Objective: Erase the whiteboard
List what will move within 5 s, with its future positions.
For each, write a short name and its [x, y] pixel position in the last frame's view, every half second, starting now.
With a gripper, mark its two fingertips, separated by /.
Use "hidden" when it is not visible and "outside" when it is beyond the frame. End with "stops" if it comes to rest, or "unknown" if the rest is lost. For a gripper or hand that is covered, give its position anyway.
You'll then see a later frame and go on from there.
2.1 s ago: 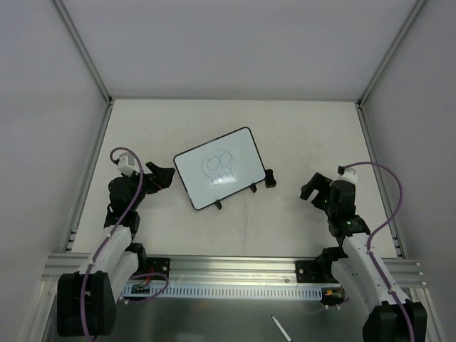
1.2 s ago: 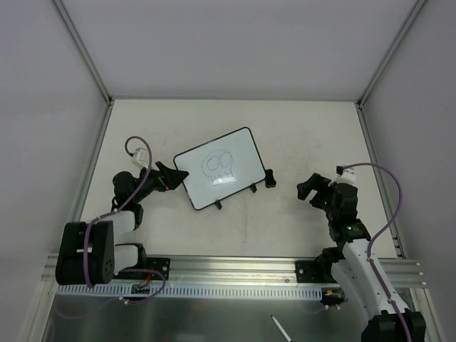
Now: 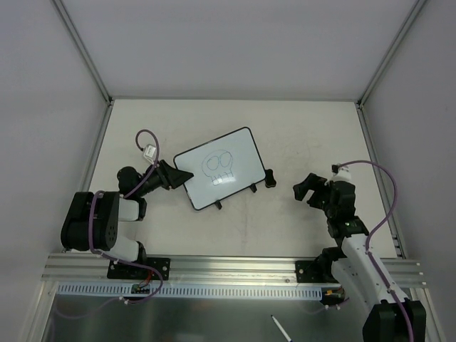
small black eraser: [270, 178] [270, 178] [270, 178] [270, 178] [270, 178] [270, 178] [270, 178] [272, 178] [277, 177] [283, 176] [273, 158]
left gripper: [193, 175]/[166, 162] [193, 171]/[174, 167] [193, 169]/[182, 170] [192, 169]/[184, 171] [193, 171]/[185, 173] [193, 172]/[185, 175] stops
right gripper: [297, 199]/[309, 204] [283, 188]/[296, 190] [281, 185]/[293, 186] [275, 186]/[288, 185] [272, 189]/[283, 187] [268, 190]/[279, 188] [268, 188]/[277, 187] [270, 187]/[277, 185] [276, 187]/[283, 186] [281, 187]/[288, 187] [271, 166]/[278, 163]

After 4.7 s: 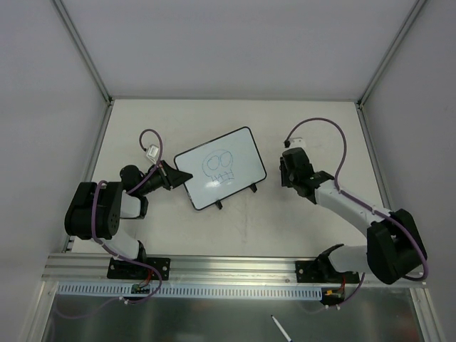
small black eraser: [284, 174] [267, 150] [237, 156] [219, 157] [214, 151] [209, 152] [208, 155] [212, 152] [218, 149] [224, 148] [230, 147]
right gripper: [282, 185]/[289, 185] [265, 156]/[273, 153] [236, 163]/[243, 159] [220, 163]/[226, 158] [214, 157]/[221, 152] [210, 158]/[216, 153] [208, 161]/[214, 156] [211, 158]/[218, 153] [217, 155]/[224, 151] [223, 154]/[230, 150] [229, 153]/[236, 150]

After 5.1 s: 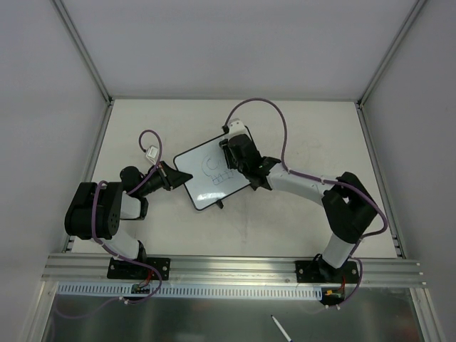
small black eraser: [225, 149] [211, 161] [197, 173] [207, 168] [229, 157] [237, 154] [239, 151] [220, 154] hidden hidden [195, 157]
right gripper: [224, 155]/[231, 152] [210, 166]/[217, 162] [196, 177]/[203, 173] [205, 173]/[212, 169] [227, 163]/[235, 160] [235, 160]/[243, 157] [236, 157]/[244, 154] [218, 159]/[225, 155] [204, 164]/[211, 159] [193, 168]/[199, 163] [191, 166]/[198, 161]

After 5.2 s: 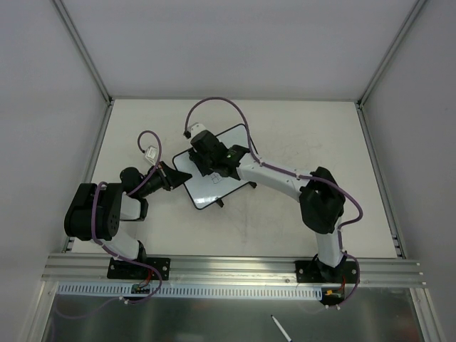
small black eraser: [195, 157] [221, 138] [222, 137] hidden hidden hidden [223, 169] [243, 165] [241, 166] hidden hidden
right gripper: [195, 163]/[202, 158] [219, 143]/[227, 140] [219, 144]/[226, 140] [203, 165]/[210, 160] [196, 177]/[203, 172] [199, 181]/[206, 176] [221, 175]/[228, 172] [240, 171]/[248, 169] [239, 172]/[246, 169] [219, 179]/[227, 175] [196, 188]/[203, 183]

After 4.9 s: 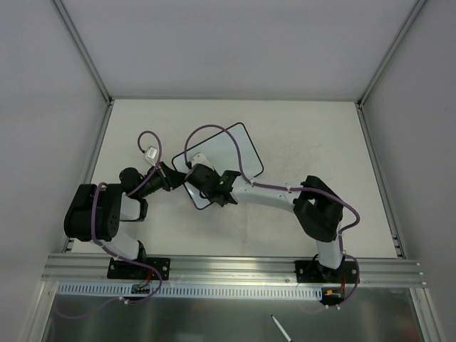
small black eraser: hidden hidden hidden [222, 170] [247, 155] [274, 158] [279, 160] [279, 172] stops
left gripper: [192, 176]/[185, 178] [192, 176]/[185, 178] [192, 175]/[185, 178] [192, 175]/[185, 177] [192, 175]/[185, 177] [192, 175]/[185, 177] [192, 176]/[185, 178] [192, 177]/[185, 178] [193, 179]/[170, 167] [195, 181]/[166, 167] [185, 175]/[155, 168]
right gripper: [197, 187]/[204, 182] [203, 185]/[209, 180] [210, 181]/[217, 177] [220, 175]/[228, 171] [245, 160]/[252, 158] [271, 163]/[278, 161] [276, 165]/[283, 164] [275, 175]/[283, 174] [272, 176]/[289, 175] [271, 177]/[288, 176] [277, 183]/[291, 182]

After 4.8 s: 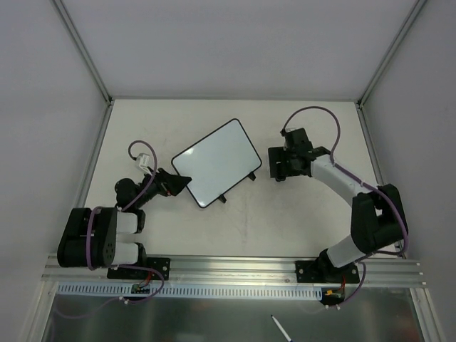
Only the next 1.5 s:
left gripper: [192, 179]/[160, 168] [177, 171]/[148, 169] [173, 178]/[146, 176] [172, 182]/[145, 180]
right gripper: [272, 177]/[288, 176] [282, 189]/[296, 190] [284, 199]/[297, 200] [284, 203]/[297, 204]

